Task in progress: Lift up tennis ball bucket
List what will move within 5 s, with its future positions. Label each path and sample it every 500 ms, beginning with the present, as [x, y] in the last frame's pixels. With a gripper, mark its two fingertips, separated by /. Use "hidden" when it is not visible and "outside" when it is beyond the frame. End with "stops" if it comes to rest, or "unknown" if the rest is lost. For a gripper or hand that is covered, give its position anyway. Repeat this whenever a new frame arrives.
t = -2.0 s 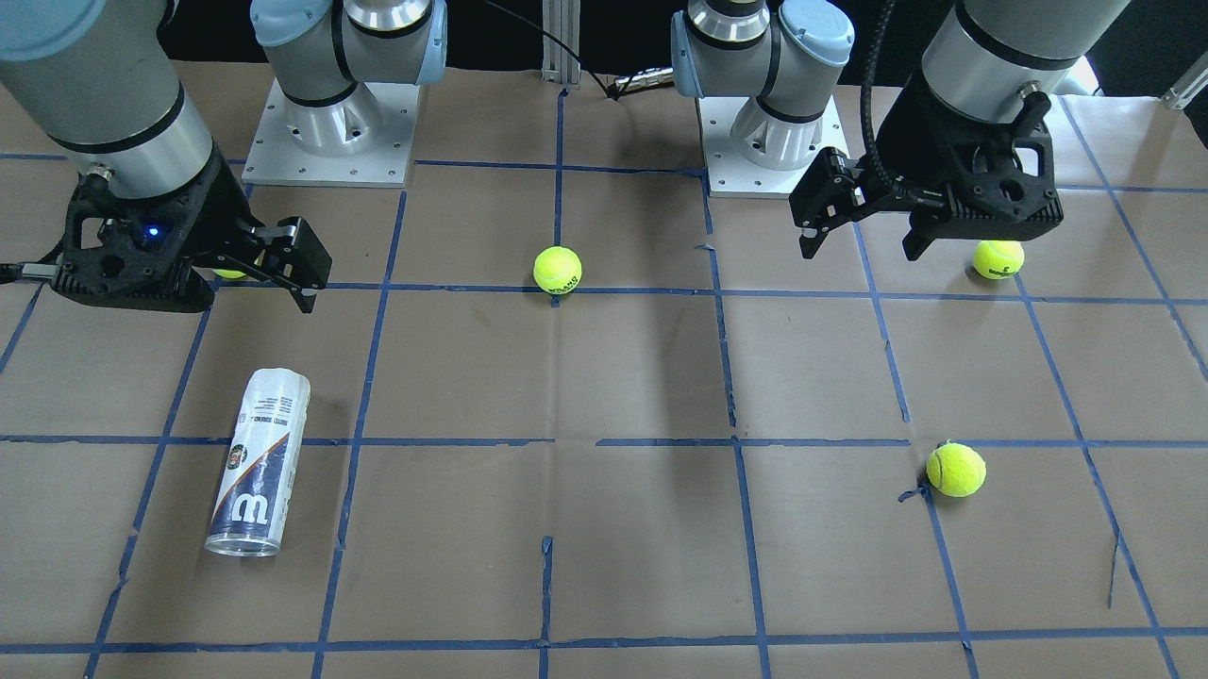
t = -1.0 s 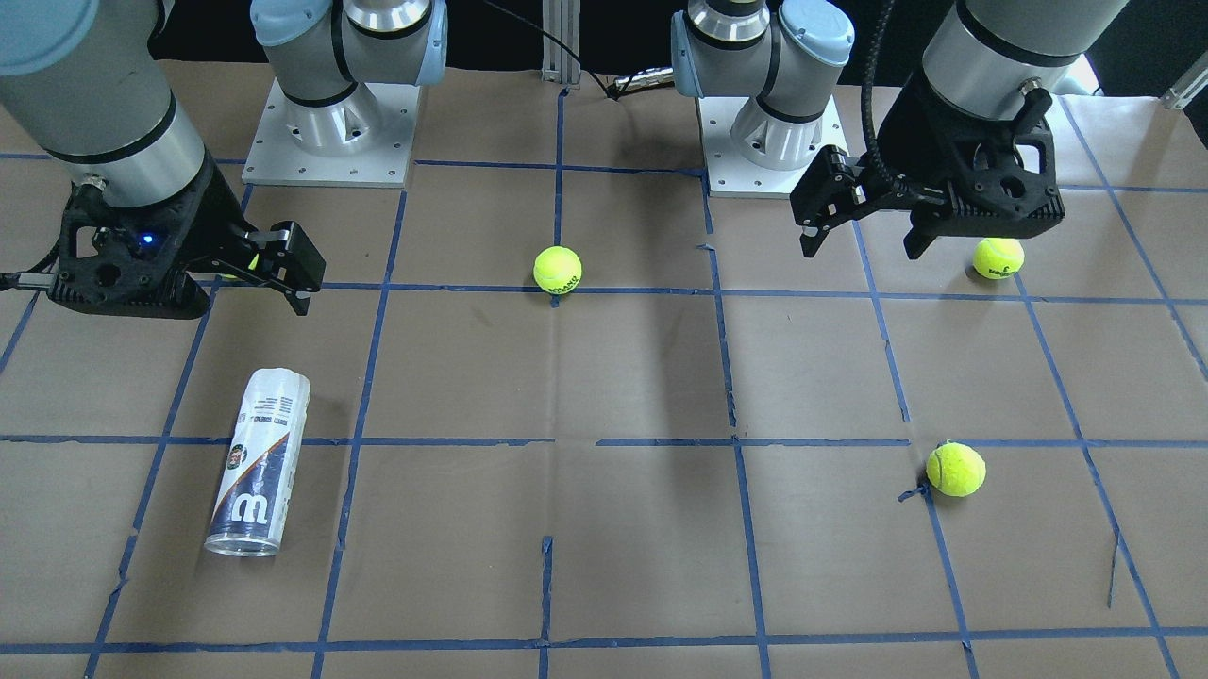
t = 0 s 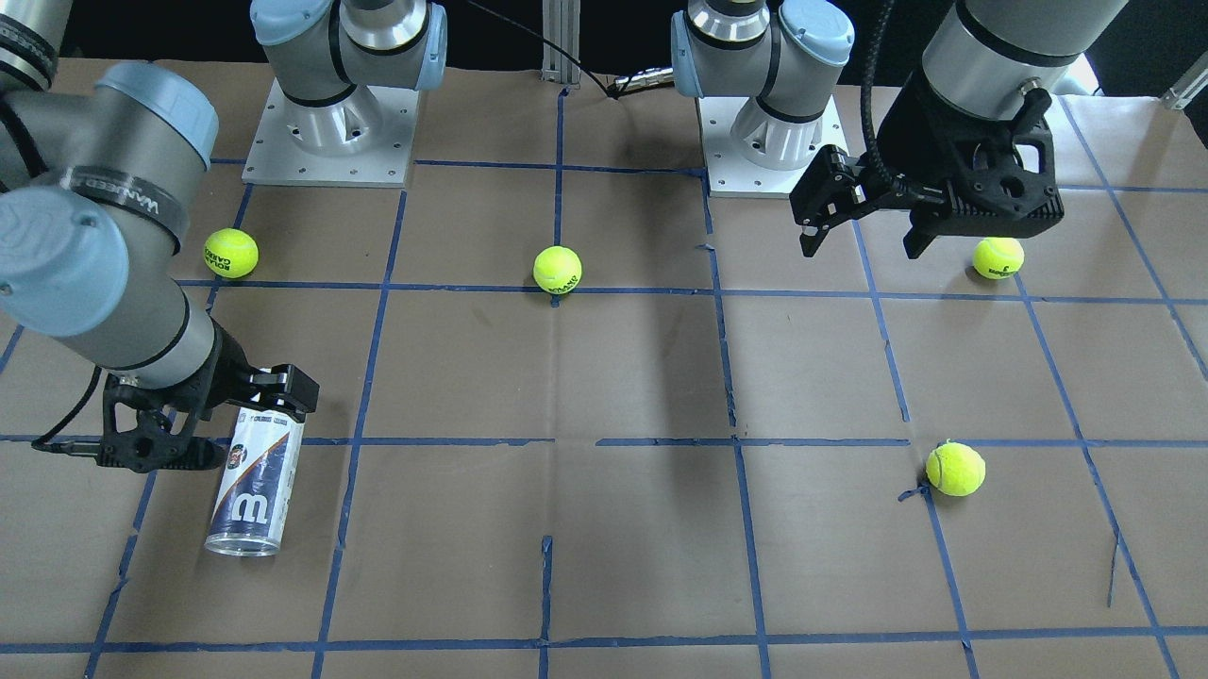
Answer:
clear tennis ball can with white and blue label: [259, 462] [260, 462] [262, 462] [264, 462] [334, 470] [413, 478] [490, 488] [536, 506] [541, 514] stops
robot's left gripper: [902, 253]/[808, 251] [902, 253]/[808, 251] [903, 253]/[808, 251] [906, 253]/[811, 251] [909, 253]/[813, 251] [909, 253]/[813, 251] [908, 253]/[813, 251] [908, 253]/[812, 251] [908, 254]/[812, 251] [911, 259]/[815, 256] [912, 295]/[822, 289]
robot's right gripper: [300, 414]/[214, 411] [306, 450]/[227, 450] [305, 471]/[231, 472] [302, 474]/[238, 475] [302, 474]/[260, 477] [424, 469]/[381, 492] [521, 476]/[493, 515] [564, 489]/[547, 534] [568, 489]/[552, 538] [572, 481]/[550, 551] [570, 491]/[540, 563]

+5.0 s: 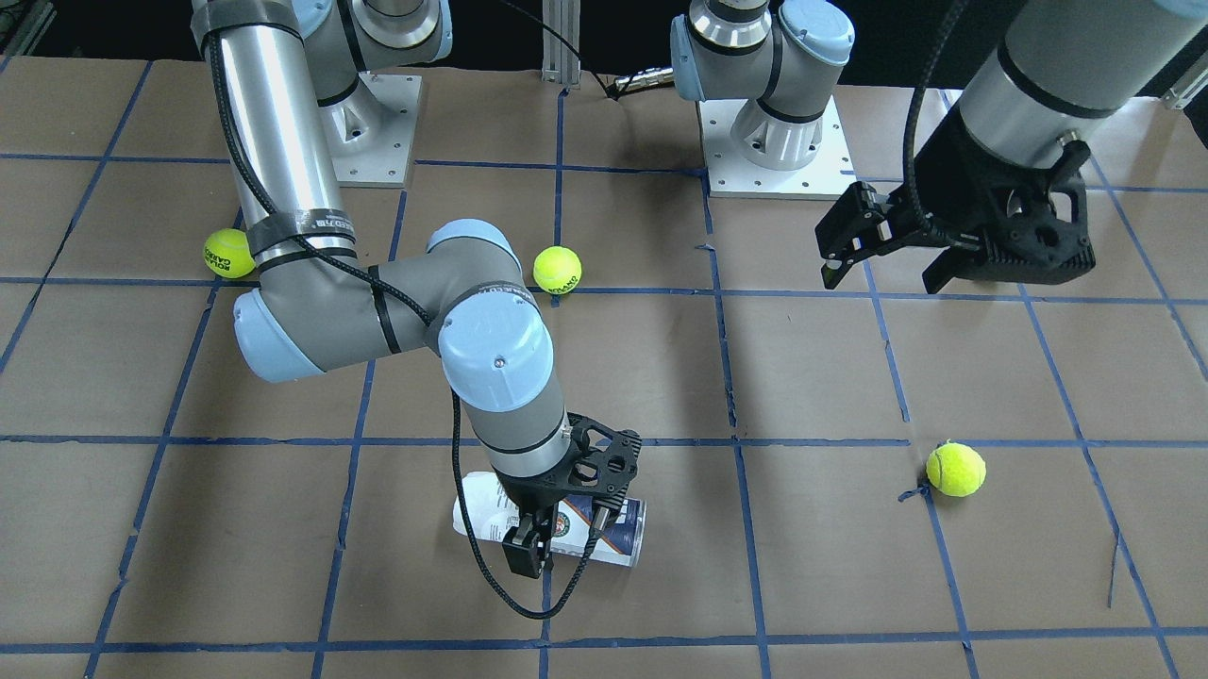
clear tennis ball can with white and blue label: [549, 517] [549, 517] [549, 517] [549, 517] [549, 517] [540, 513] [551, 512] [575, 514] [600, 515] [641, 516] [683, 517]
robot's left gripper: [918, 288]/[826, 283] [825, 386]/[750, 376] [734, 464]/[674, 455] [670, 499]/[618, 487] [650, 514]/[601, 499] [623, 510]/[576, 494] [582, 491]/[553, 481] [565, 468]/[562, 467] [623, 468]/[618, 467] [672, 468]/[666, 466] [659, 468]/[654, 466]
robot's right gripper: [572, 490]/[544, 562] [498, 490]/[422, 549] [370, 395]/[268, 418] [317, 335]/[219, 340] [311, 326]/[215, 320] [312, 329]/[218, 319] [312, 329]/[218, 320] [316, 327]/[220, 318] [323, 323]/[228, 316] stops

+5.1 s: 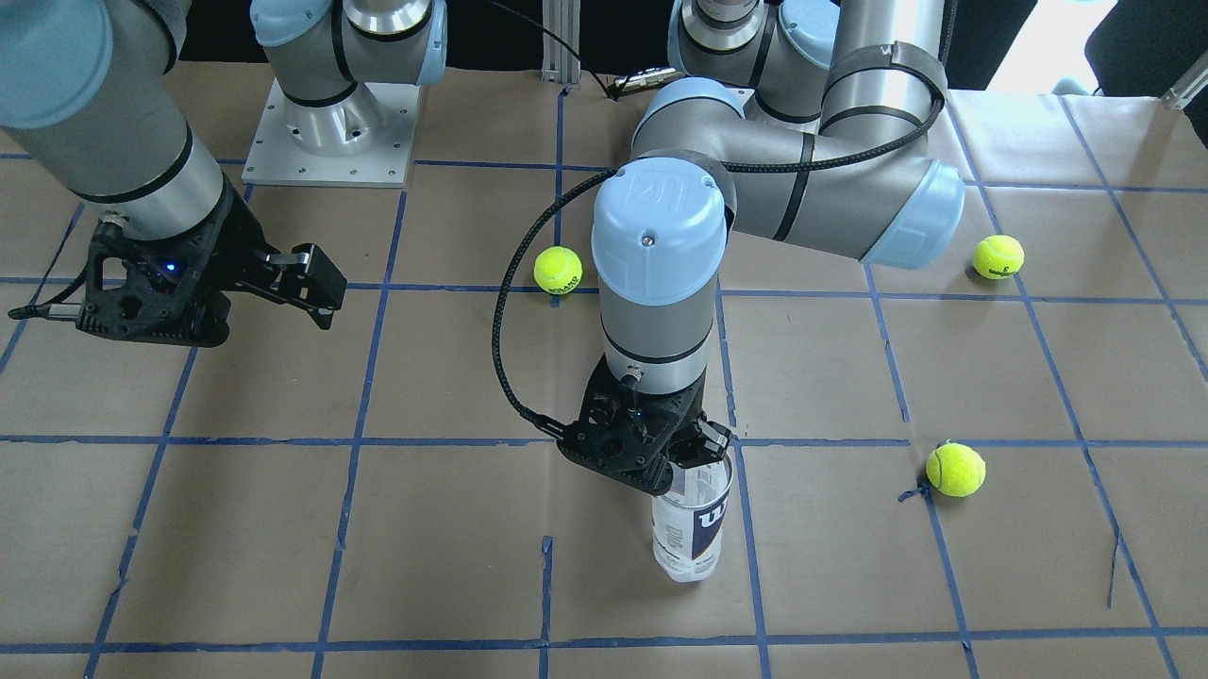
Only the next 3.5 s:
clear tennis ball can with white and blue label: [691, 517] [704, 522] [716, 527] stops
robot's left gripper: [658, 468]/[653, 466] [681, 470]/[637, 454] [759, 410]/[666, 383] [829, 317]/[728, 296] [872, 269]/[772, 259] stops

